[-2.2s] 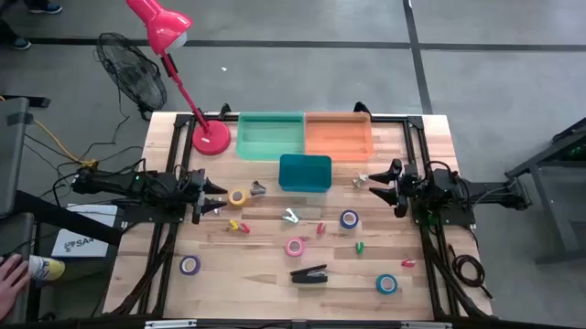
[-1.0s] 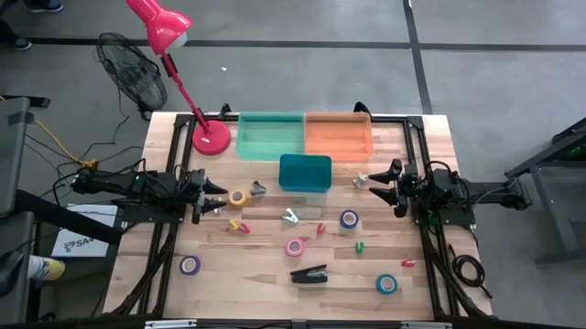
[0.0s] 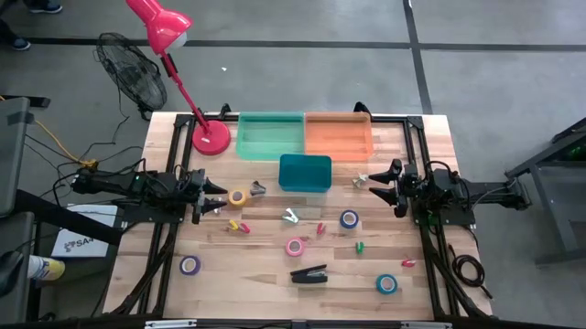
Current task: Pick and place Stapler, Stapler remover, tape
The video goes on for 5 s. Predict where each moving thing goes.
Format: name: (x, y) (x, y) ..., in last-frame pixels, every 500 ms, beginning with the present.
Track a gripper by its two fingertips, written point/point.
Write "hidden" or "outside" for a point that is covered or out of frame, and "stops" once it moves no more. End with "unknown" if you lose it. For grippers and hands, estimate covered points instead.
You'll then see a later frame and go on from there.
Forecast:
robot's right gripper: (369, 189)/(368, 178) (369, 189)/(368, 178) (369, 189)/(368, 178) (370, 173)/(371, 167) (372, 165)/(376, 158) (369, 158)/(376, 148) (368, 165)/(374, 155) (366, 168)/(372, 159) (366, 175)/(376, 174) (360, 170)/(370, 173) (362, 173)/(371, 179)

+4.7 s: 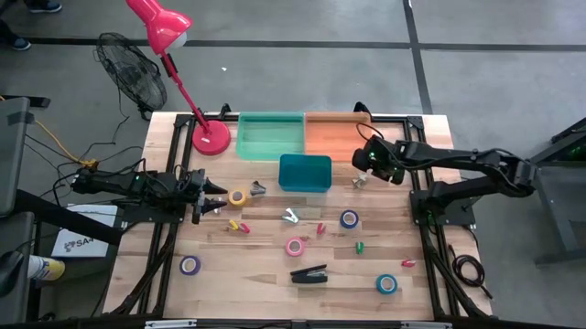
grey staple remover: (360, 181) (360, 181) (360, 181) (359, 185) (361, 189) (359, 190) (352, 187) (341, 176) (331, 162) (320, 169) (313, 174)
robot's right gripper: (360, 169)/(370, 173) (359, 173)/(367, 179) (357, 172)/(365, 178) (355, 179)/(361, 183) (355, 186)/(358, 187) (356, 189)/(357, 189) (346, 185)/(347, 186) (334, 173)/(336, 173) (328, 162)/(329, 161) (315, 168)/(316, 167) (312, 176)/(313, 174)

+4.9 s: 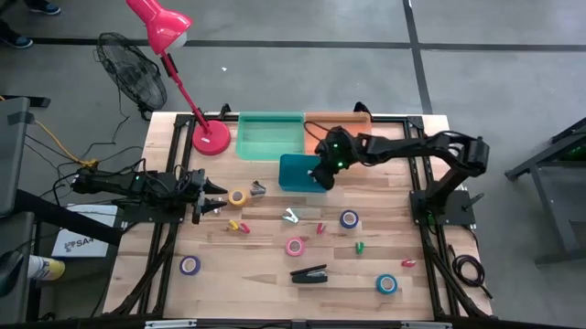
dark blue tape roll: (349, 218) (349, 218) (349, 218) (349, 218) (349, 218) (349, 218) (349, 218) (350, 218) (350, 216) (344, 201) (339, 188)
robot's right gripper: (310, 174)/(310, 173) (316, 175)/(317, 173) (316, 178)/(319, 171) (328, 172)/(331, 165) (350, 191)/(350, 181) (353, 210)/(352, 200) (353, 217)/(353, 207) (352, 216)/(354, 207) (353, 214)/(354, 208) (352, 212)/(352, 211) (340, 175)/(341, 174)

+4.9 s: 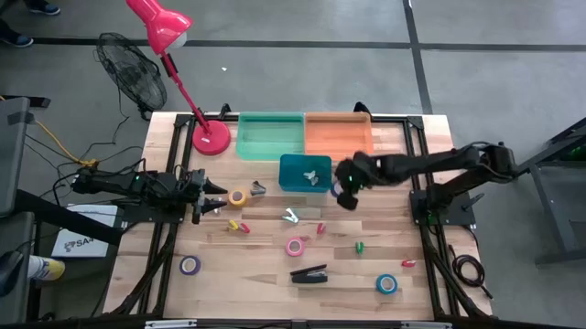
dark blue tape roll: (339, 188) hidden hidden hidden hidden hidden hidden (355, 147) stops
robot's right gripper: (340, 182)/(340, 180) (354, 137)/(356, 135) (358, 136)/(360, 134) (358, 143)/(359, 142) (358, 146)/(362, 142) (360, 142)/(365, 136) (358, 154)/(365, 150) (363, 173)/(369, 168) (372, 204)/(378, 197) (378, 222)/(383, 213) (386, 245)/(390, 235)

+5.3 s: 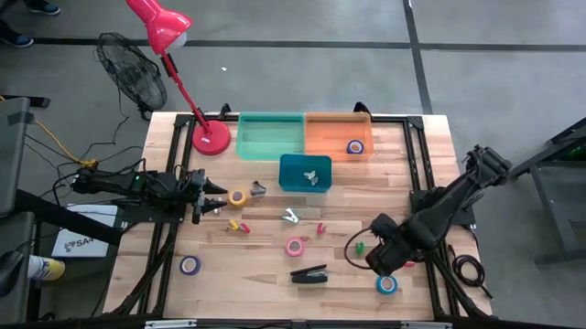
robot's right gripper: (385, 250)/(393, 243) (382, 274)/(392, 272) (379, 285)/(388, 283) (376, 286)/(385, 284) (376, 283)/(380, 282) (375, 281)/(376, 281) (363, 251)/(364, 251) (349, 199)/(350, 199) (343, 143)/(344, 143) (346, 126)/(347, 126) (347, 133)/(349, 132)

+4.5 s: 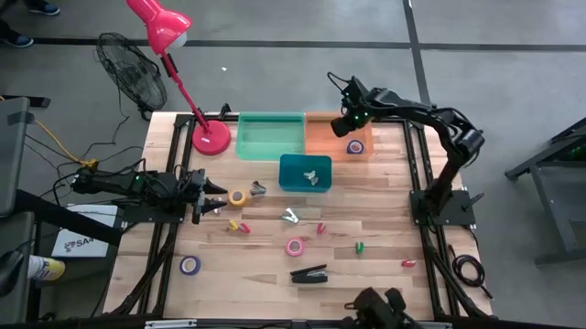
robot's right gripper: (346, 126)/(347, 126) (347, 133)/(349, 132) (349, 134)/(350, 134) (349, 136)/(352, 134) (349, 132)/(356, 129) (375, 146)/(383, 143) (385, 164)/(393, 160) (392, 195)/(401, 190) (404, 226)/(409, 217) (402, 253)/(401, 241) (410, 270)/(407, 258)

